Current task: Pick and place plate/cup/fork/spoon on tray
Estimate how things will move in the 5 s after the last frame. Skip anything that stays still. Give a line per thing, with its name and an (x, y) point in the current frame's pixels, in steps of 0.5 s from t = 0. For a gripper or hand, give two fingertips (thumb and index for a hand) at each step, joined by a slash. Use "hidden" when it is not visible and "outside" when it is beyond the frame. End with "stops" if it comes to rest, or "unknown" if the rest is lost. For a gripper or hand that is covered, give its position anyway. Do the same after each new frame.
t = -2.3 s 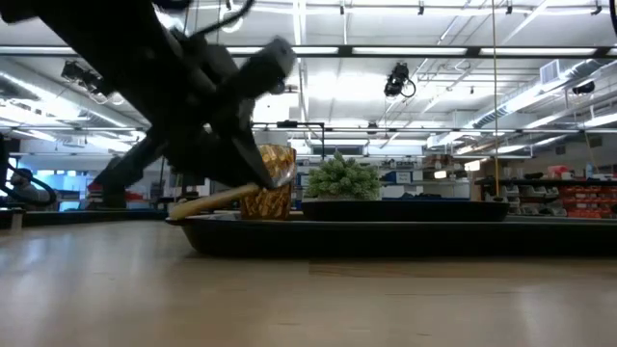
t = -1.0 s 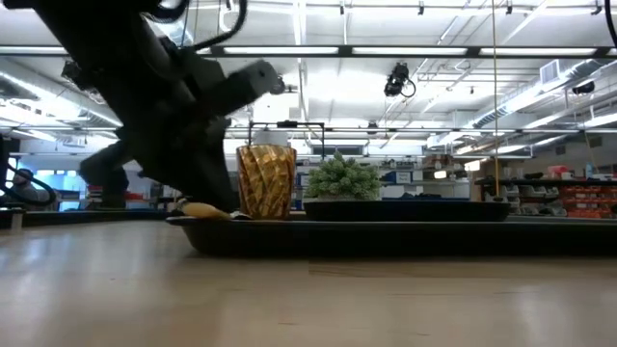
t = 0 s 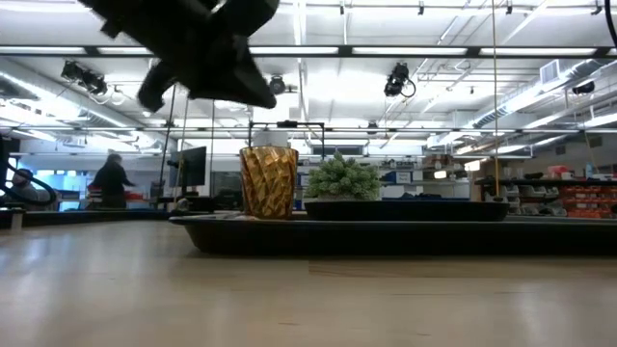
robot's left gripper: (274, 102)/(275, 101) (328, 80)/(329, 79) (328, 79)/(329, 79) (351, 35)/(352, 34) outside outside (330, 18)/(331, 16) (346, 54)/(347, 52) (344, 62)/(345, 60) (289, 75)/(288, 73) (258, 101)/(258, 101)

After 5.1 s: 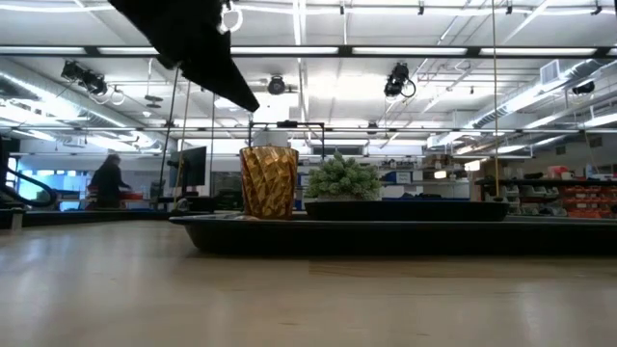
robot's left gripper: (254, 105)/(254, 105) (290, 30)/(290, 30) outside outside outside outside outside outside outside (261, 7)/(261, 6) (234, 44)/(234, 43)
robot's right gripper: outside outside (576, 57)/(584, 72) (582, 168)/(594, 165) (573, 213)/(590, 205) (595, 237)/(613, 232) (600, 243)/(613, 238) (593, 238)/(594, 238) (531, 226)/(532, 226) (532, 225)/(538, 224) (532, 234)/(552, 232)

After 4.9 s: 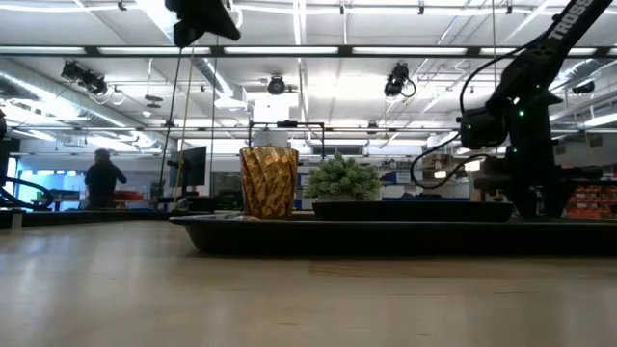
robot's left gripper: (238, 37)/(238, 36) (239, 43)/(239, 43) (237, 25)/(237, 24) outside outside outside (175, 11)/(175, 11) outside outside outside outside
robot's right gripper: (534, 236)/(554, 234) (543, 223)/(551, 222) (505, 147)/(506, 147) (423, 88)/(423, 88) (357, 34)/(358, 34) (254, 72)/(254, 72) (285, 73)/(285, 74) (463, 101)/(479, 101) (556, 199)/(580, 195) (525, 230)/(546, 228) (518, 226)/(523, 225)

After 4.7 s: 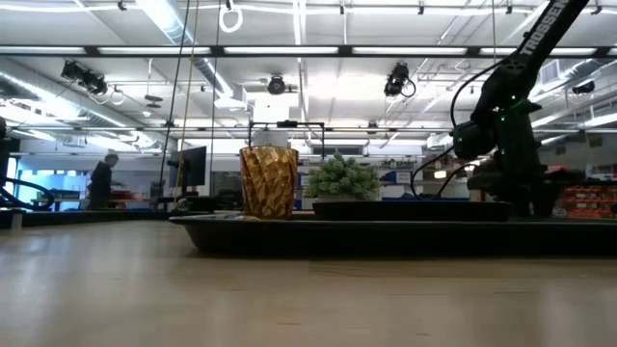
metal fork: hidden hidden hidden hidden hidden hidden hidden hidden hidden (448, 142) (405, 58)
hand on the left: outside outside outside outside (89, 176)/(92, 182) (109, 172)/(112, 176) (121, 169)/(124, 173) (127, 168)/(130, 173) (133, 168)/(136, 173) stops
hand on the right: outside outside outside outside (72, 189)/(64, 193) (95, 184)/(88, 190) (109, 180)/(103, 187) (116, 181)/(109, 187) (122, 182)/(115, 188) (124, 183)/(118, 189) (121, 186)/(115, 193)
robot's right gripper: (527, 234)/(544, 233) (522, 224)/(522, 224) (488, 162)/(488, 162) (515, 168)/(519, 167) (537, 224)/(560, 220) (515, 229)/(532, 228) (501, 225)/(513, 225) (506, 229)/(515, 229) (508, 219)/(509, 219) (430, 138)/(431, 139) (391, 49)/(391, 50)

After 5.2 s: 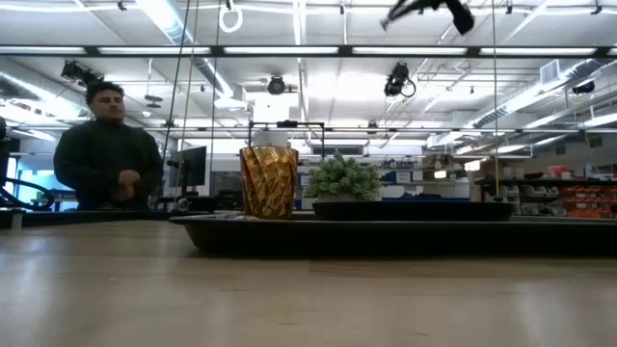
metal fork: (388, 25) hidden hidden hidden hidden (325, 137) (296, 197) (289, 211) (284, 222) stops
hand on the left: (135, 173)/(138, 178) (135, 173)/(138, 179) (135, 174)/(139, 180) (135, 175)/(139, 180) (133, 178)/(137, 184) (124, 187)/(129, 195) (126, 183)/(131, 192) (132, 178)/(135, 185) (135, 174)/(137, 180) (130, 179)/(133, 185) (132, 180)/(136, 186)
robot's right gripper: (389, 17)/(389, 18) outside outside outside outside (305, 139)/(307, 140) (274, 174)/(275, 175) (270, 225)/(272, 226) (274, 211)/(295, 218) (380, 58)/(400, 71) (398, 90)/(407, 103)

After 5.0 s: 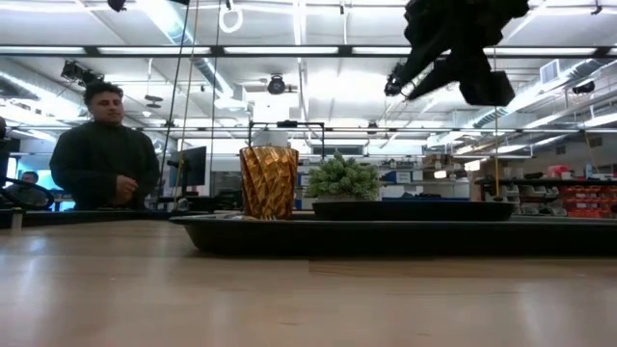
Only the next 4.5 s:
hand on the left: (132, 180)/(136, 186) (129, 181)/(133, 187) (112, 191)/(116, 197) (108, 194)/(111, 200) (105, 190)/(108, 198) (106, 189)/(108, 196) (112, 198)/(115, 204) (110, 198)/(113, 204) (111, 187)/(114, 193) (119, 176)/(120, 184)
robot's left gripper: (189, 1)/(190, 1) (186, 7)/(186, 6) outside outside outside outside outside outside outside outside
robot's right gripper: (398, 90)/(407, 103) (400, 11)/(402, 20) outside outside outside outside outside outside outside outside

